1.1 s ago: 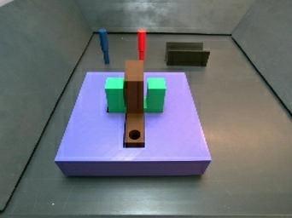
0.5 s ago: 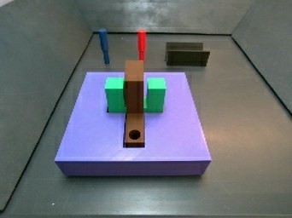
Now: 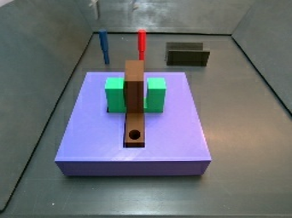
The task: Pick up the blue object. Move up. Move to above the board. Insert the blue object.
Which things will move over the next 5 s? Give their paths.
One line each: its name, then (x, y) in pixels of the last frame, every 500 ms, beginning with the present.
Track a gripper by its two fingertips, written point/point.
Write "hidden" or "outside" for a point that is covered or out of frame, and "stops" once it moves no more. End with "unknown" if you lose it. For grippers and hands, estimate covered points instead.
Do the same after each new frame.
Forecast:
blue peg: (104, 46) (104, 46) (104, 46) (103, 46) (100, 46) (99, 46) (99, 46) (99, 41) (98, 31) hidden hidden
gripper: (128, 19)/(98, 18) (110, 29)/(80, 27) (117, 33)/(88, 31) (115, 37)/(86, 35) (106, 41)/(94, 40) (107, 41)/(94, 40) (105, 42)/(92, 41) (107, 42)/(94, 41) (104, 15)/(90, 14) outside outside

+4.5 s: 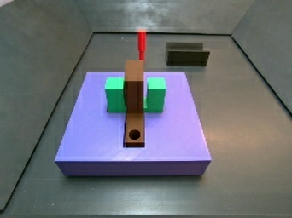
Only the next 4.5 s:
blue peg: hidden hidden hidden hidden (143, 10) (147, 53) (144, 82) (140, 101) (135, 109) (136, 117)
gripper: outside outside outside outside outside (166, 44)/(132, 43) (157, 91)/(129, 90) (154, 98)/(125, 96) (149, 106)/(121, 104) (148, 116)/(123, 113)

